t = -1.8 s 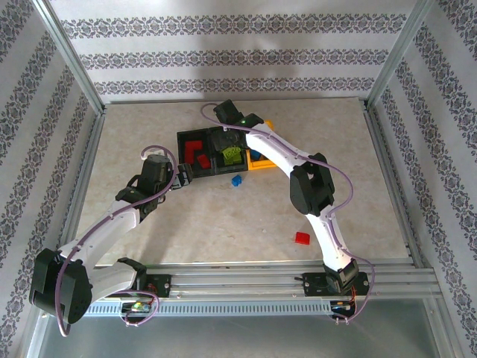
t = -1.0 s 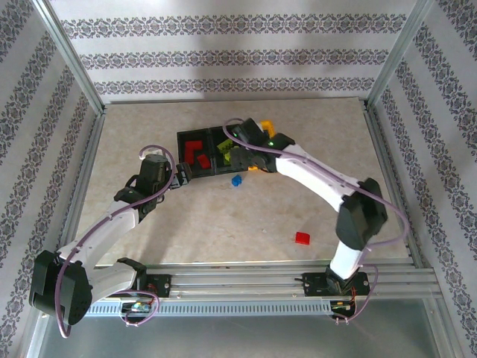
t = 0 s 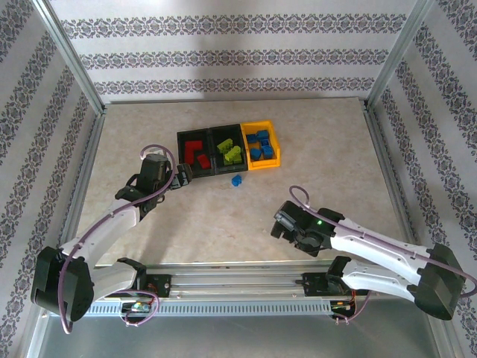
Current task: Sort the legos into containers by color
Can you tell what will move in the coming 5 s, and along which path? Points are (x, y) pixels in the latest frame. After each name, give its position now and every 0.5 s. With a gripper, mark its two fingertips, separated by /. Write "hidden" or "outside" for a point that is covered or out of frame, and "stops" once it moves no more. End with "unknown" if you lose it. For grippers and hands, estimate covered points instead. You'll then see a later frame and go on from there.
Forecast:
robot's left gripper: (159, 176)/(185, 170) (161, 179)/(186, 172) (161, 179)/(186, 173) (161, 179)/(186, 173) (161, 179)/(186, 173) (161, 179)/(186, 173) (161, 181)/(186, 175) (156, 182)/(181, 175) (146, 188)/(172, 178) stops
robot's right gripper: (279, 233)/(304, 245) (281, 233)/(305, 248) (282, 228)/(304, 241) (276, 221)/(296, 229) (279, 225)/(293, 229) (280, 224)/(292, 228) (281, 222)/(288, 224) (246, 190)/(254, 191) (209, 164)/(218, 162) (197, 155)/(205, 153) (192, 153)/(204, 148)

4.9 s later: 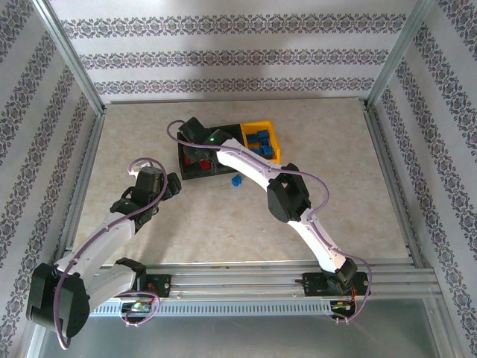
robot's right gripper: (193, 153)/(204, 149) (192, 152)/(207, 146) (207, 158)/(233, 153) (227, 182)/(253, 182) (228, 182)/(250, 184) (231, 180)/(247, 182) (234, 181)/(245, 182) (231, 180)/(243, 182) (233, 178)/(246, 179) (239, 180)/(246, 181) (242, 168)/(247, 168)

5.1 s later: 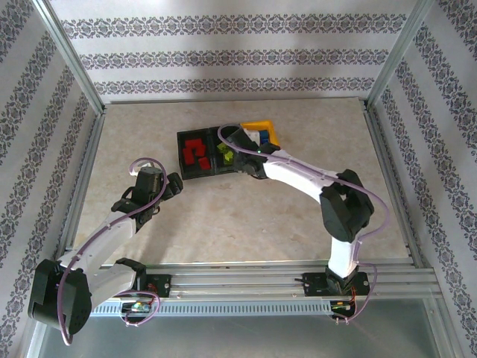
robot's left gripper: (150, 190)/(174, 179) (150, 189)/(174, 179) (149, 189)/(173, 179) (149, 189)/(173, 179) (147, 188)/(171, 177) (140, 187)/(165, 176) (128, 187)/(155, 177) (113, 186)/(141, 176) (108, 182)/(135, 171) (126, 172)/(153, 167) (137, 170)/(162, 170)
robot's right gripper: (245, 161)/(251, 161) (264, 134)/(269, 134) (256, 135)/(262, 134) (253, 137)/(263, 137) (261, 134)/(272, 134) (287, 153)/(305, 154) (312, 165)/(341, 172) (333, 167)/(361, 178) stops

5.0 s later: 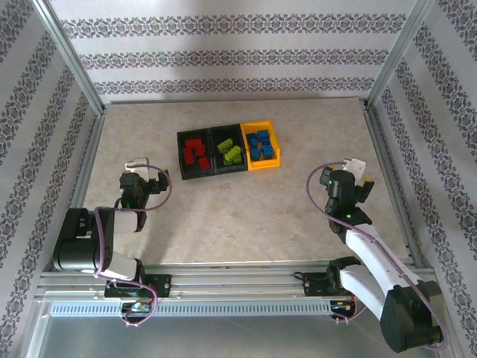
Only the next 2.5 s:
robot's right gripper: (335, 167)/(363, 178) (329, 168)/(356, 175) (321, 162)/(348, 166) (316, 168)/(342, 172) (308, 160)/(333, 160) (307, 160)/(332, 160)

